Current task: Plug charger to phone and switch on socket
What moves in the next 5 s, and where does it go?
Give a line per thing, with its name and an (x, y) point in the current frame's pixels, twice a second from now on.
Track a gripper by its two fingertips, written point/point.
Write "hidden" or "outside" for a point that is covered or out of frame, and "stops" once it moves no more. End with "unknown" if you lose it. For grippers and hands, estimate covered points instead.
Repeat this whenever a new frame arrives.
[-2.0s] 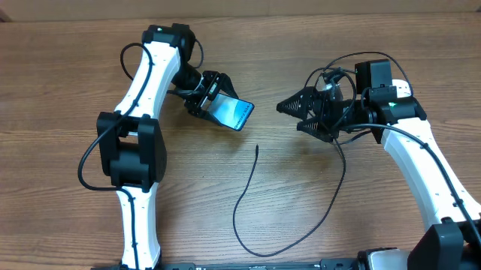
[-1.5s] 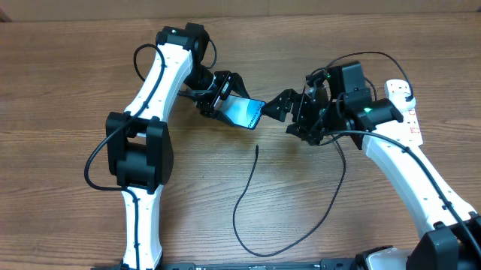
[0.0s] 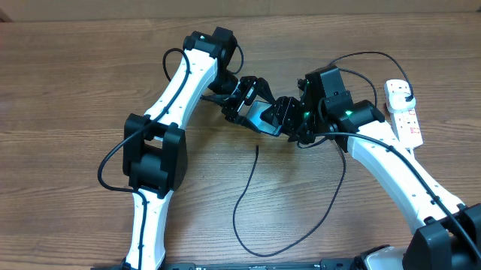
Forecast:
blue-screen Galaxy smartphone: (264, 118) (265, 119) (266, 120) (267, 120) (268, 120) (268, 120) (273, 115) (277, 102) (270, 79) (267, 65) (268, 61)
robot's left gripper: (261, 128)/(274, 105) (263, 130)/(276, 106) (264, 130)/(278, 107) (264, 130)/(278, 107) (266, 130)/(280, 107) (262, 134)/(281, 104) (246, 126)/(267, 95) (224, 102)/(242, 70) (223, 79)/(238, 43) (239, 65)/(252, 29) (248, 68)/(261, 31)
robot's right gripper: (264, 118)/(281, 129) (267, 120)/(280, 127) (269, 120)/(280, 126) (272, 122)/(277, 125) (275, 123)/(276, 123) (276, 123)/(276, 123) (281, 124)/(281, 124) (286, 105)/(286, 105) (280, 81)/(280, 81) (279, 72)/(279, 72) (278, 62)/(278, 62)

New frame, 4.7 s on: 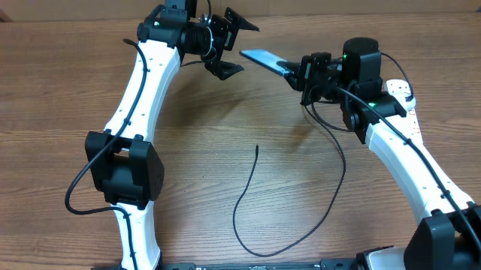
blue-screen Galaxy smartphone: (267, 62) (269, 61) (271, 60) (271, 61) (271, 60) (275, 63) (263, 62) (221, 69) (189, 72) (182, 72) (172, 70)
robot's left gripper: (242, 66)/(255, 29) (254, 71)/(269, 34) (258, 72)/(271, 38) (262, 66)/(270, 46) (266, 55)/(267, 53) (266, 56)/(266, 55) (259, 54)/(259, 53) (209, 58)/(209, 57) (186, 62)/(186, 61) (184, 60)/(184, 60) (173, 59)/(173, 58)
robot's right gripper: (278, 66)/(278, 66) (277, 63)/(277, 63) (275, 64)/(275, 64) (276, 64)/(276, 64) (276, 65)/(276, 65) (275, 60)/(273, 71) (273, 47)/(270, 86) (282, 47)/(283, 82) (281, 82)/(294, 108) (260, 111)/(289, 127) (260, 131)/(292, 144)

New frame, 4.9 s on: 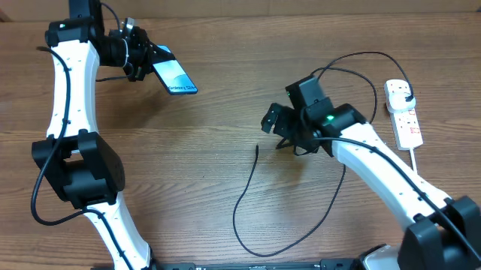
blue-screen Galaxy smartphone: (173, 70) (171, 69) (168, 68) (167, 67) (167, 67) (167, 67) (167, 67) (167, 67) (167, 67) (166, 57) (166, 40)
black charger cable: (338, 146) (338, 146) (338, 146) (338, 146) (338, 146) (338, 146) (338, 146) (338, 146) (338, 146) (335, 141) (330, 133)
robot's left gripper: (173, 59)/(173, 58) (168, 58)/(168, 57) (166, 56)/(166, 55) (166, 56)/(166, 55) (166, 56)/(166, 56) (166, 56)/(166, 56) (166, 56)/(166, 56) (166, 56)/(166, 56) (166, 56)/(166, 56) (167, 49)/(167, 49) (167, 22)/(167, 21)
robot's right gripper: (264, 125)/(296, 139) (250, 152)/(283, 161) (251, 150)/(285, 157) (248, 145)/(282, 150) (241, 148)/(273, 152) (246, 154)/(276, 157) (246, 153)/(271, 156) (257, 155)/(261, 156) (259, 156)/(259, 156) (254, 145)/(254, 145) (228, 114)/(228, 114)

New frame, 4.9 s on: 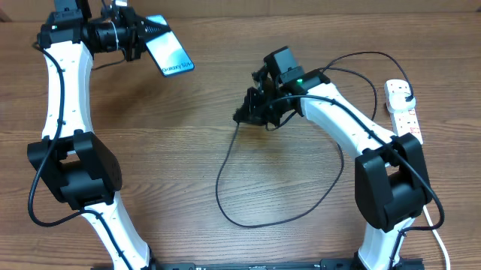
blue-screen Galaxy smartphone: (166, 46) (164, 29) (162, 16) (171, 9) (179, 11) (185, 15) (185, 15) (189, 14) (190, 12) (191, 10) (191, 8)
black charger cable: (332, 136) (326, 129) (319, 125) (316, 123) stops
robot's left gripper: (168, 28)/(168, 28) (165, 3)/(165, 2) outside outside outside outside outside outside outside stops
robot's right gripper: (235, 118)/(235, 118) (209, 97)/(209, 97) (201, 73)/(201, 73) (199, 65)/(199, 65) (199, 62)/(199, 62) (199, 60)/(199, 60) (199, 60)/(199, 60) (199, 60)/(199, 60) (202, 57)/(202, 57) (204, 54)/(204, 54) (204, 53)/(204, 53)

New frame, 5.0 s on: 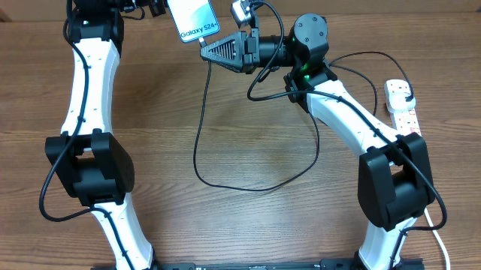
blue-screen Galaxy smartphone: (191, 8) (192, 8) (192, 8) (192, 8) (193, 9) (192, 14) (190, 20) (188, 22) (198, 38) (216, 63) (235, 88)
black charger cable: (314, 121) (314, 121) (314, 121) (314, 121) (314, 121) (314, 121) (313, 122) (312, 123) (312, 125) (313, 128) (313, 131)
robot's left gripper: outside outside outside outside outside outside outside outside (210, 23)/(210, 23) (229, 56)/(230, 55) (251, 80)/(251, 80)
robot's right gripper: (204, 53)/(204, 53) (206, 51)/(206, 51) (206, 48)/(206, 48) (206, 48)/(206, 48) (205, 50)/(205, 50) (207, 40)/(208, 50) (223, 30)/(224, 46) (255, 50)/(265, 74) (266, 69)/(284, 88) (293, 59)/(312, 77) (297, 62)/(317, 80)

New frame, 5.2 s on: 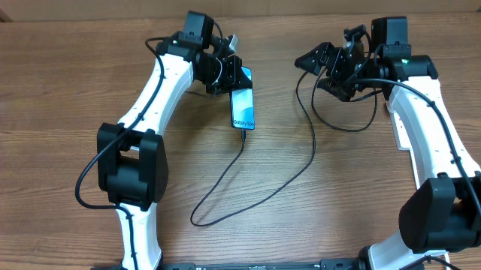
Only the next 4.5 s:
blue-screen Galaxy smartphone: (242, 98) (252, 109) (254, 121) (253, 123) (253, 124) (253, 125) stops
robot's left gripper: (249, 85)/(249, 85) (259, 97)/(259, 96) (260, 109)/(260, 109) (258, 111)/(258, 111) (257, 111)/(258, 111) (256, 115)/(258, 114) (255, 115)/(262, 113) (254, 116)/(264, 113) (243, 120)/(262, 114) (227, 124)/(252, 118)

